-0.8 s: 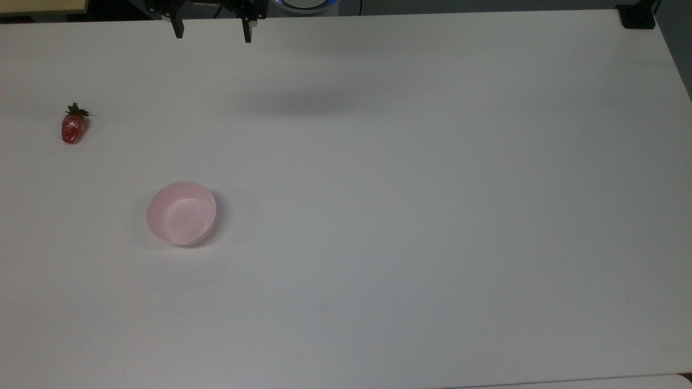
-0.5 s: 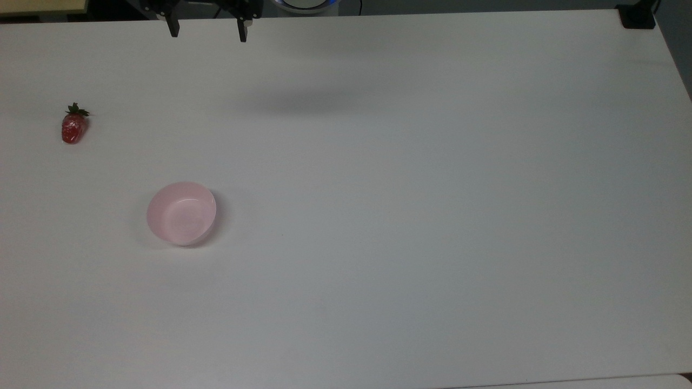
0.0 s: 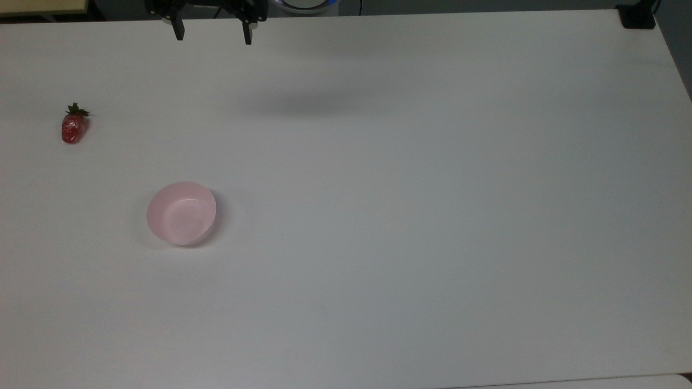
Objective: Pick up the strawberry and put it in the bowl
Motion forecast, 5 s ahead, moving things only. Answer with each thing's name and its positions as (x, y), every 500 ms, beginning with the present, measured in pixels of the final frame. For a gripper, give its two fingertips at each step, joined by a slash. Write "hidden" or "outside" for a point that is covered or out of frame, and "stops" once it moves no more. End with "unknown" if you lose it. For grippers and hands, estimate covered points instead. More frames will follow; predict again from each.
red strawberry: (73, 124) (73, 124) (73, 124) (73, 124) (73, 124) (73, 124) (73, 125) (72, 127) (57, 122) (81, 142) (170, 207)
gripper: (184, 36)/(246, 40) (187, 35)/(247, 39) (124, 53)/(182, 64) (69, 105)/(119, 119) (64, 116)/(110, 131) (61, 120)/(106, 133) (49, 117)/(91, 129) (64, 135)/(84, 141) (55, 130)/(75, 136) (60, 139)/(82, 144) (170, 219)/(191, 224)

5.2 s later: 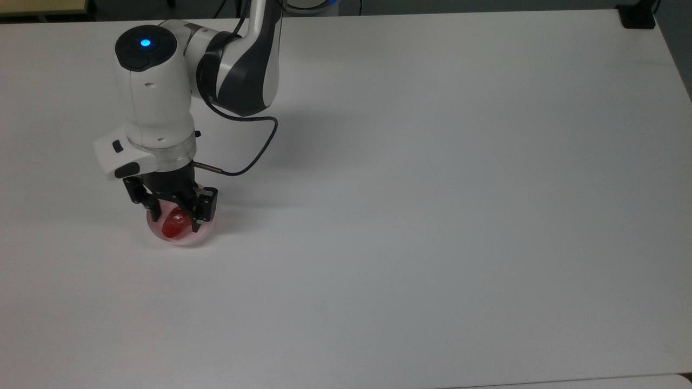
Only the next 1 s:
gripper: (159, 220)/(193, 229) (147, 156)/(199, 169) (221, 52)/(279, 63)

